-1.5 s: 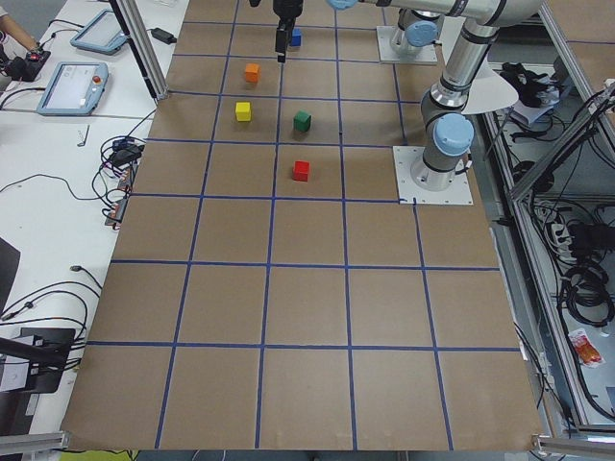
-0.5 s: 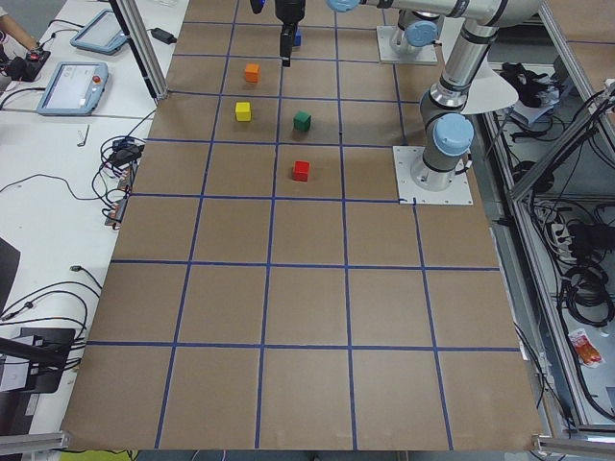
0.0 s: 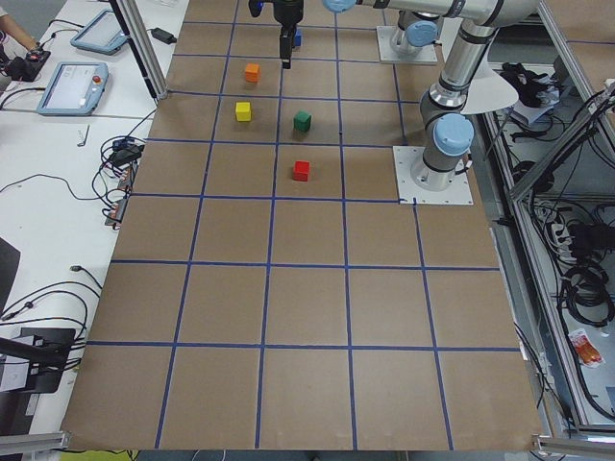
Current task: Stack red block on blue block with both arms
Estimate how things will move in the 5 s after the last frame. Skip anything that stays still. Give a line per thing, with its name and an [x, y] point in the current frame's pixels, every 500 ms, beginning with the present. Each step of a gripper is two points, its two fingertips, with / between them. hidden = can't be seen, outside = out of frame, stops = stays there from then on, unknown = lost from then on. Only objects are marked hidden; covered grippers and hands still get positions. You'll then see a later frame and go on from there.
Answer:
red block: [301, 171] [301, 171] [301, 171] [301, 171] [301, 171] [302, 171] [294, 161] [284, 148] [277, 128] [279, 91] [278, 91]
robot's left gripper: [287, 69]/[292, 50] [284, 69]/[288, 50] [285, 85]/[287, 65] [280, 134]/[284, 113] [287, 162]/[292, 141] [294, 174]/[300, 154] [299, 179]/[304, 160] [290, 170]/[293, 158] [268, 124]/[270, 113] [278, 96]/[279, 86] [280, 96]/[280, 87]

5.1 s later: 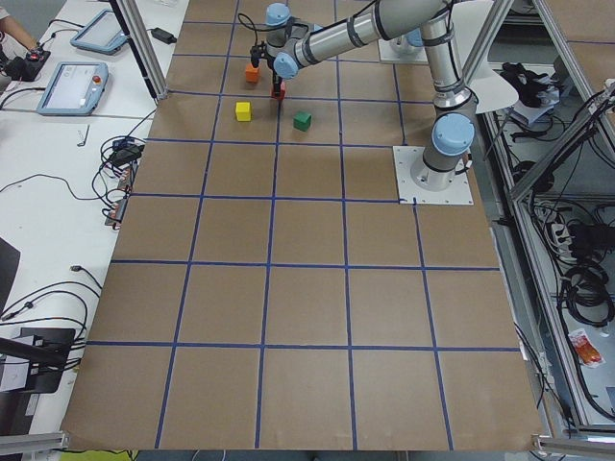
robot's left gripper: [279, 96]/[280, 87] [278, 99]/[278, 88] [268, 93]/[272, 78] [263, 89]/[271, 73] [283, 76]/[290, 59] [281, 70]/[287, 51] stops
robot's right gripper: outside outside outside [287, 10]/outside [276, 45]/[279, 32] [276, 73]/[276, 59] [279, 86]/[279, 72] [281, 97]/[281, 83] [282, 99]/[282, 89] [278, 91]/[278, 83] [277, 53]/[278, 45]

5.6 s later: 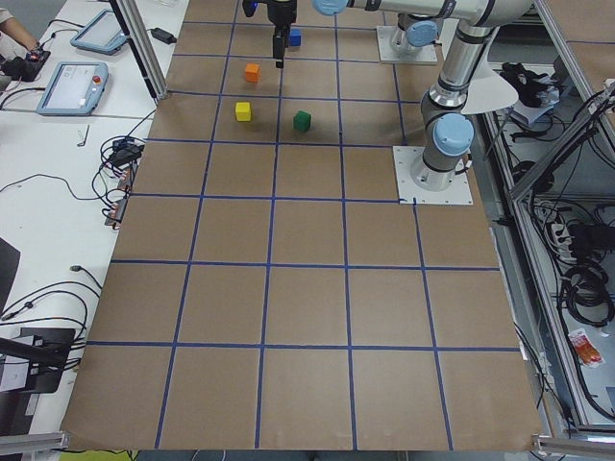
robot's right gripper: [297, 19]/[297, 12] [303, 23]/[302, 16] [304, 25]/[302, 19] [304, 26]/[302, 20] [303, 29]/[301, 23] [303, 31]/[301, 25] [302, 31]/[300, 25] [302, 31]/[300, 24] [301, 29]/[298, 18] [296, 5]/outside outside

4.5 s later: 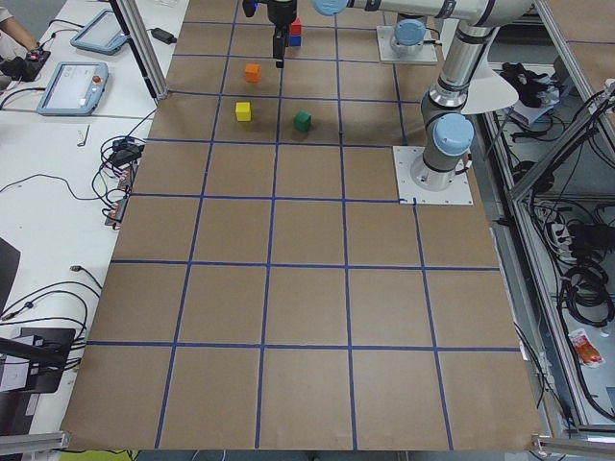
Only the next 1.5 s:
robot's right gripper: [296, 3]/outside outside outside outside

